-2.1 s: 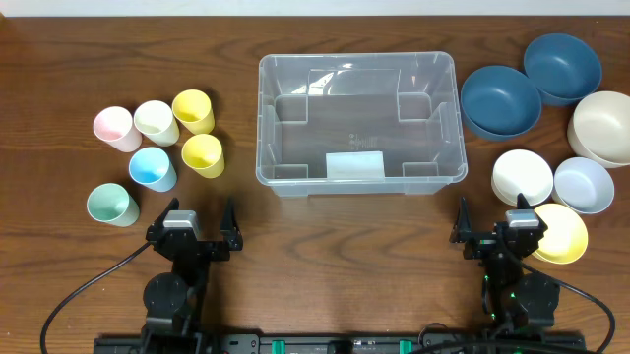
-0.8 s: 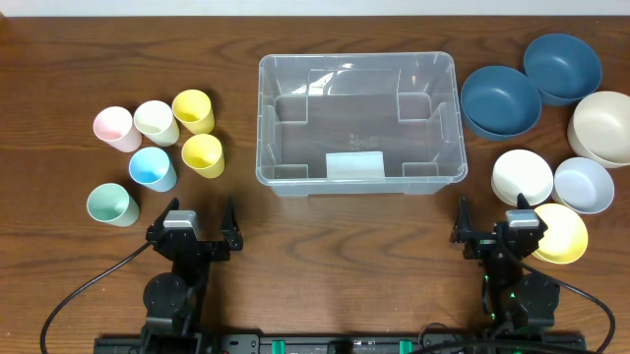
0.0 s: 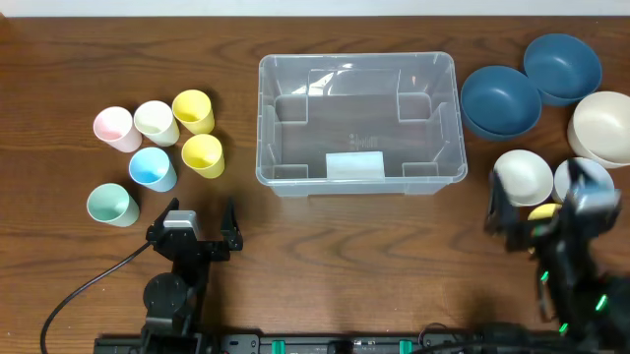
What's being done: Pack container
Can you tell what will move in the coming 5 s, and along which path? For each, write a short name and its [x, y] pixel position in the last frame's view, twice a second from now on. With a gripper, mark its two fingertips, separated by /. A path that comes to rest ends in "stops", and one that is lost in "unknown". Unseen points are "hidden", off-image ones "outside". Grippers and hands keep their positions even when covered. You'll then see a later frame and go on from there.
large dark blue bowl: [500, 102] [500, 102] [500, 102] [500, 102] [501, 104] [502, 105] [503, 106] [504, 107] [504, 107] [497, 97] [492, 85]
robot's right gripper: [495, 163]/[569, 153] [499, 69]/[559, 71] [550, 93]/[585, 116] [538, 108]/[560, 127] [516, 106]/[532, 120] [510, 112]/[530, 129] [517, 103]/[540, 123] [522, 119]/[543, 136] [515, 135]/[528, 146] [519, 128]/[519, 128] [518, 111]/[518, 111]

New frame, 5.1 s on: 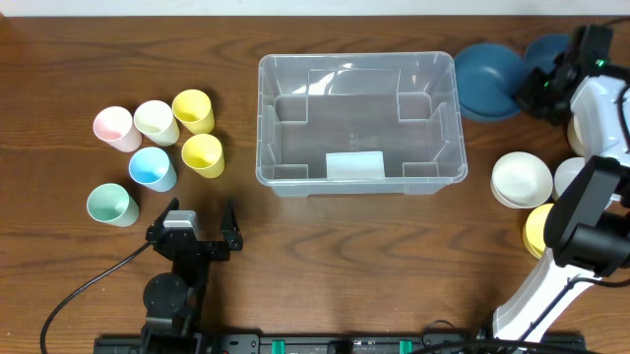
large dark blue bowl: [491, 83] [508, 52] [442, 49] [410, 73] [392, 101] [380, 111] [379, 112] [379, 112] [379, 112] [381, 111] [387, 107]
robot's right gripper: [524, 99]/[524, 99] [549, 68]/[549, 68] [481, 57]/[481, 57] [432, 74]/[432, 74] [432, 99]/[432, 99] [423, 89]/[439, 89] [425, 89]/[442, 88] [391, 91]/[405, 88] [339, 128]/[350, 123] [327, 145]/[336, 140] [336, 135]/[345, 130]

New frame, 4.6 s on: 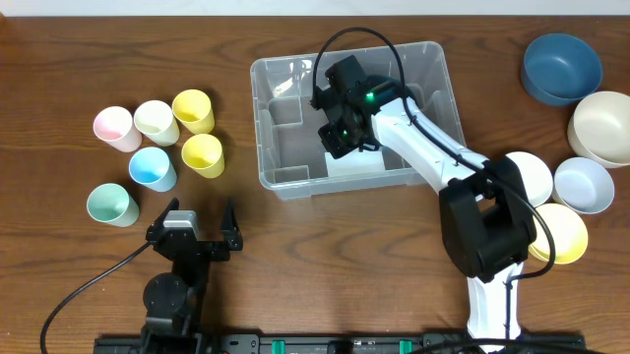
large dark blue bowl: [381, 111] [389, 106] stops
large dark blue bowl: [562, 69] [562, 69] [562, 69] [562, 69] hidden hidden [562, 69] [562, 69] [558, 74] [540, 84] [494, 73]
large cream bowl: [605, 129] [605, 129] [605, 129] [605, 129] [605, 129] [605, 129] [605, 129] [606, 129] [610, 133] [622, 145] [624, 148]
robot's right gripper: [327, 146]/[336, 142] [338, 131]/[347, 127] [340, 128]/[351, 122] [377, 105]/[393, 101] [489, 77]/[510, 82] [529, 68]/[554, 70] [546, 84]/[570, 85] [528, 92]/[550, 92] [531, 90]/[540, 90] [511, 85]/[511, 85] [488, 37]/[488, 37]

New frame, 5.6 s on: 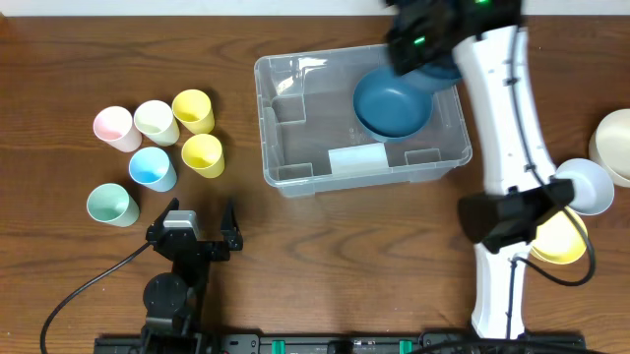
large dark blue bowl: [431, 53] [396, 88] [394, 97] stops
large cream bowl: [624, 148] [624, 148] [624, 148] [624, 148] [624, 148] [624, 148] [624, 148] [624, 148] [622, 153] [619, 160] [611, 158]
small light grey bowl: [583, 187] [583, 187] [583, 187] [583, 187] [583, 187] [583, 187] [583, 187] [583, 187] [577, 189] [570, 192] [564, 195]
small white bowl: hidden [522, 180] [522, 180] [522, 180] [522, 180] [522, 180] [522, 180] [522, 180] [516, 180] [509, 181] [503, 181]
small yellow bowl: [555, 234] [555, 234] [555, 234] [555, 234] hidden hidden [555, 234] [555, 234] [552, 238] [548, 244] [545, 248]
robot's right gripper: [388, 59]/[388, 59] [352, 99]/[352, 99] [359, 103]/[359, 103] [362, 110]/[383, 99] [402, 68]/[426, 62] [578, 83]/[602, 99] outside [595, 142]/[614, 153] [598, 143]/[615, 151] [590, 155]/[599, 159] [583, 138]/[583, 138]

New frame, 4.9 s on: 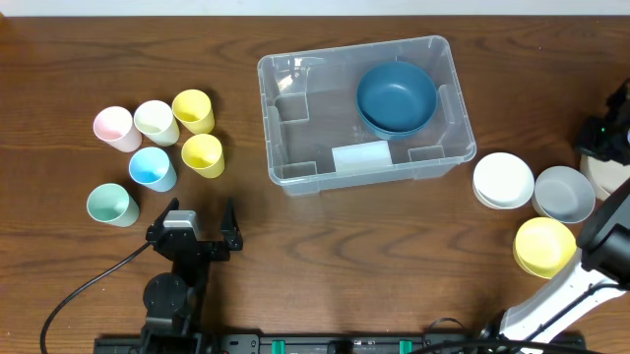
large cream bowl: [616, 165] [607, 79] [490, 57] [401, 67] [399, 84] [398, 94] stops
robot's right gripper: [587, 147]/[587, 147] [581, 56]/[581, 56] [406, 34]/[406, 34] [364, 83]/[364, 83] [360, 97]/[360, 97] [350, 109]/[378, 96] [368, 87]/[404, 74] [467, 90]/[510, 92] [534, 121]/[573, 137] [548, 166]/[576, 189] [550, 164]/[565, 179]

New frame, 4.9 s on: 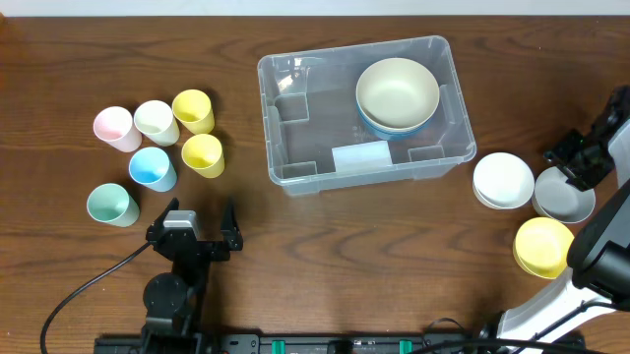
small light grey bowl: [564, 195] [575, 189] [589, 134] hidden hidden hidden hidden hidden [315, 103] stops
robot's right gripper: [549, 162]/[569, 180] [560, 165]/[561, 166] [588, 117]/[588, 117] [423, 27]/[423, 27] [290, 84]/[290, 84] [292, 102]/[292, 102] [290, 112]/[305, 102] [301, 100]/[324, 85] [456, 71]/[487, 72] [505, 130]/[531, 141] [491, 149]/[511, 163]

